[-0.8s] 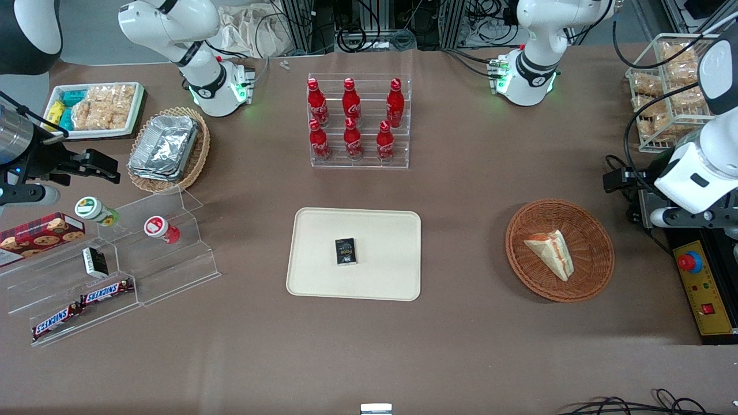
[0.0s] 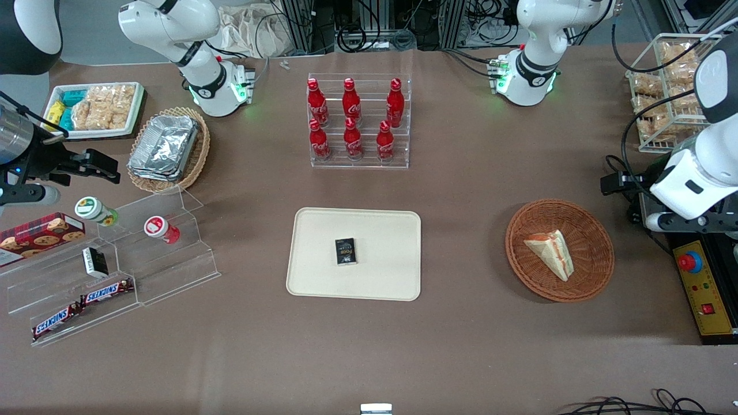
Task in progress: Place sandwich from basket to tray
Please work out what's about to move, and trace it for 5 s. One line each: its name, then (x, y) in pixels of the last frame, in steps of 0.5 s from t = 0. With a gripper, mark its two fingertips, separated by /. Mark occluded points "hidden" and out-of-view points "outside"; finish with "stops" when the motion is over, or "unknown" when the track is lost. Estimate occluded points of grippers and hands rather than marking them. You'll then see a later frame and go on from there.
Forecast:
triangular sandwich: (551, 252) (551, 252) (551, 252) (551, 252) (551, 252) (551, 252) (552, 253) (566, 240) (578, 226) (535, 218) (467, 224)
gripper: (604, 197)/(650, 197) (593, 213)/(635, 212) (564, 232)/(600, 227) (556, 262)/(582, 245) (547, 262)/(570, 244) (543, 261)/(564, 243) (548, 256)/(559, 247) (566, 245)/(572, 241) (586, 220)/(591, 217) (528, 200)/(535, 199) (468, 205)/(474, 207)

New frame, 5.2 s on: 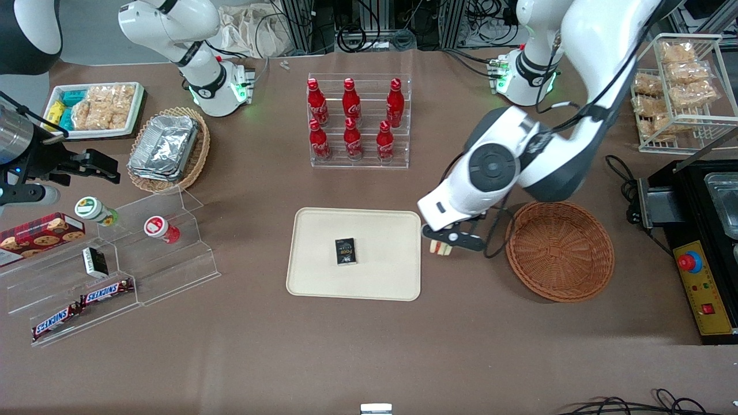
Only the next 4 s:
triangular sandwich: (442, 232) (413, 243) (401, 255) stops
gripper: (446, 214)/(452, 215) (415, 228)/(420, 229) (401, 244)/(407, 245) (396, 249)/(408, 250) (397, 243)/(429, 245) (422, 228)/(458, 230) (489, 207)/(531, 210) (552, 188)/(599, 193) (588, 188)/(637, 188)

